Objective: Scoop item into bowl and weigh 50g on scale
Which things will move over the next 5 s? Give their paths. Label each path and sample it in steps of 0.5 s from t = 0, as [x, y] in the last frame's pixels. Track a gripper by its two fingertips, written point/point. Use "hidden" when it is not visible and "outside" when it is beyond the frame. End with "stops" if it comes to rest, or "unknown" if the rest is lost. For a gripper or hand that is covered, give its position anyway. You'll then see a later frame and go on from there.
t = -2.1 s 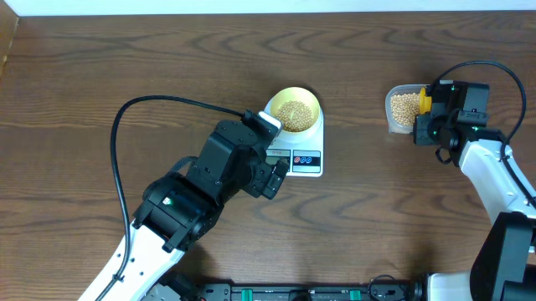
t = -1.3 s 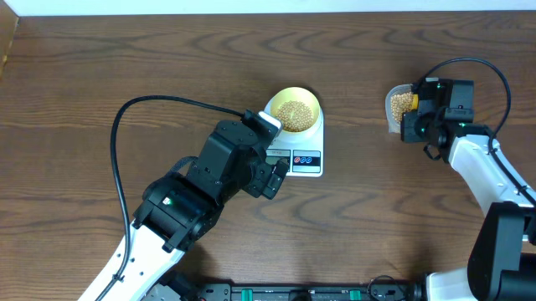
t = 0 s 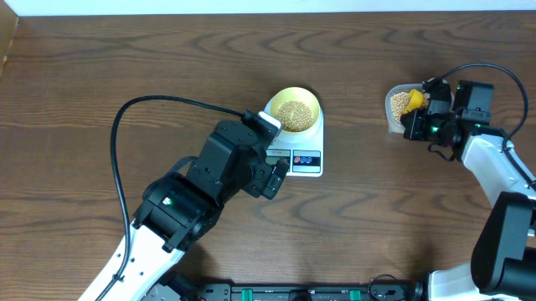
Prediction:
yellow measuring scoop: [415, 101] [415, 101] [415, 102] [415, 102] [416, 101] [415, 99] [402, 93] [381, 85] [355, 81] [326, 81] [309, 88]
robot's right gripper: [402, 118]/[402, 118] [406, 118]/[406, 118] [407, 119]/[407, 119] [414, 117]/[414, 117] [419, 117]/[419, 117] [418, 115]/[418, 115] [417, 106]/[417, 106] [394, 99]/[394, 99] [363, 96]/[363, 96] [334, 94]/[334, 94] [320, 102]/[320, 102]

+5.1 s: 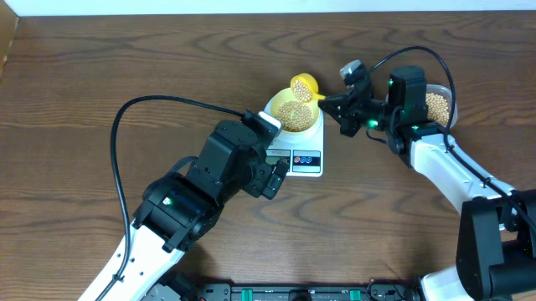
yellow measuring scoop: [307, 89] [307, 90] [308, 89] [308, 89] [308, 89] [308, 89] [336, 79] [371, 65] [420, 97] [428, 110] [419, 109]
robot's right gripper: [319, 103]/[319, 103] [321, 102]/[321, 102] [321, 102]/[321, 102] [321, 102]/[321, 102] [321, 102]/[321, 102] [321, 102]/[321, 102] [325, 89]/[325, 89] [378, 82]/[378, 82] [427, 121]/[427, 121] [428, 124]/[428, 124] [417, 128]/[417, 128]

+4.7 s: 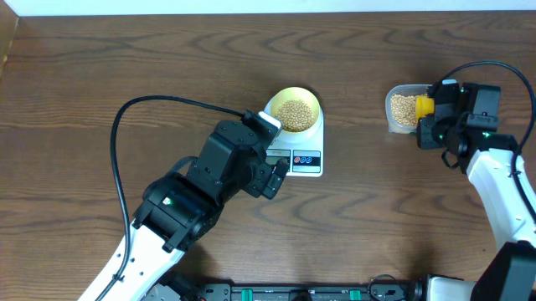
yellow measuring scoop: [425, 110] [415, 108] [408, 107] [406, 108] [412, 109] [414, 100] [412, 92] [395, 85] [366, 81] [337, 77] [316, 76]
robot's right gripper: [424, 123]/[424, 123] [413, 127]/[413, 127] [402, 125]/[402, 125] [407, 124]/[407, 124] [417, 123]/[417, 123] [422, 113]/[422, 113] [416, 107]/[416, 107] [406, 102]/[406, 102] [375, 93]/[375, 93] [343, 91]/[343, 91] [324, 94]/[324, 94]

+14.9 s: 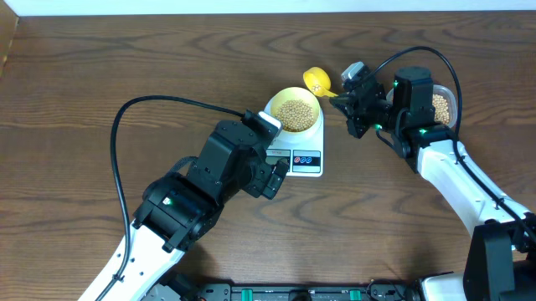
yellow measuring scoop: [319, 84] [316, 82] [313, 81] [313, 81] [313, 81] [317, 79] [315, 80] [314, 80] [318, 77] [320, 70] [323, 64]
robot's right gripper: [331, 99]/[331, 99] [329, 95]/[329, 95] [327, 97]/[327, 97] [327, 97]/[327, 97] [327, 97]/[327, 97] [330, 94]/[330, 94] [328, 97]/[328, 97] [329, 96]/[329, 96] [336, 92]/[336, 92] [347, 74]/[347, 74] [344, 75]/[344, 75]

